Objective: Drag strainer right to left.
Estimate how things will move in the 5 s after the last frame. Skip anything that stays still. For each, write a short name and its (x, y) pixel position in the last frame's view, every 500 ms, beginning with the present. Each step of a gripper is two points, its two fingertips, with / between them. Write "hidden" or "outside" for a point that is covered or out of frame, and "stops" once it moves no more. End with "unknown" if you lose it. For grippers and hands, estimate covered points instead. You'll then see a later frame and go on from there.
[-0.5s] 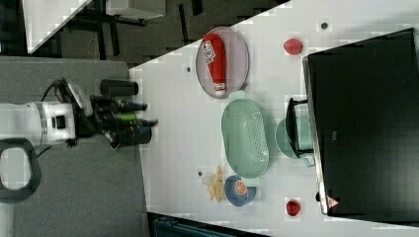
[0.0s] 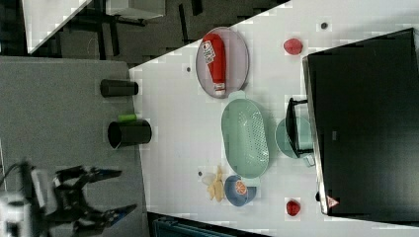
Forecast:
green oval strainer: (245, 138) (245, 138) (245, 138) (245, 138) (244, 137) (241, 137) (228, 139) (215, 141) (202, 143) (193, 143) (184, 143)
black robot gripper: (122, 172)/(137, 206) (165, 158)/(177, 188) (208, 143)/(218, 171) (227, 125)/(236, 151) (240, 130)/(246, 155) (247, 134)/(250, 159) (232, 136)/(236, 160) (218, 137)/(221, 161) (205, 138)/(207, 161) (195, 137)/(197, 160) (185, 136)/(186, 158)

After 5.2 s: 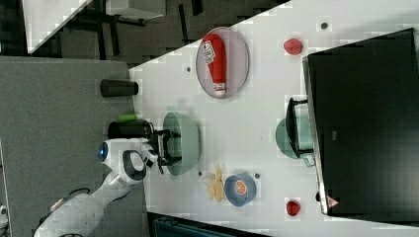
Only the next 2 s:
black robot gripper: (181, 136)/(182, 158) (174, 135)/(177, 156) (168, 134)/(172, 155) (155, 131)/(162, 151) (110, 109)/(126, 134)

